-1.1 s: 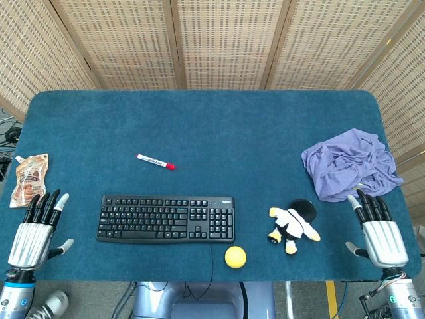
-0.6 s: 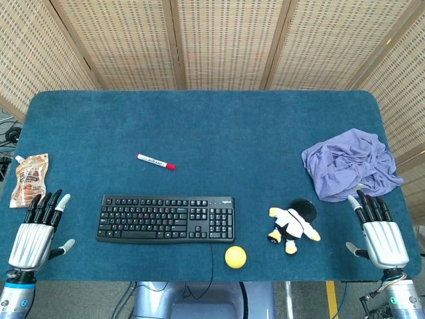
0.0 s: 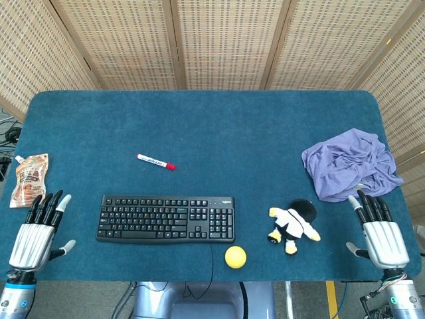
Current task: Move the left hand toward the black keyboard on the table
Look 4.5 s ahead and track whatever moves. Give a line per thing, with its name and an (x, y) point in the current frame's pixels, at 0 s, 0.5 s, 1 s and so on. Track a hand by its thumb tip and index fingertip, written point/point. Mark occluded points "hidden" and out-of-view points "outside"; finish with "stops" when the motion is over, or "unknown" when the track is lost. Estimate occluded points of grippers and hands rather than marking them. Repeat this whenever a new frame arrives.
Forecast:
left robot hand: (74, 241)/(70, 195) (79, 240)/(79, 198) (85, 238)/(101, 209) (90, 245)/(109, 220) (95, 247)/(112, 225) (100, 249)/(117, 227) (102, 249)/(120, 227) (103, 250)/(120, 227) (105, 248)/(120, 224) (110, 240)/(125, 207)
right robot hand: (347, 243)/(349, 196) (347, 243)/(350, 195) (348, 242)/(352, 195) (349, 242)/(354, 195) (350, 241)/(355, 194) stops

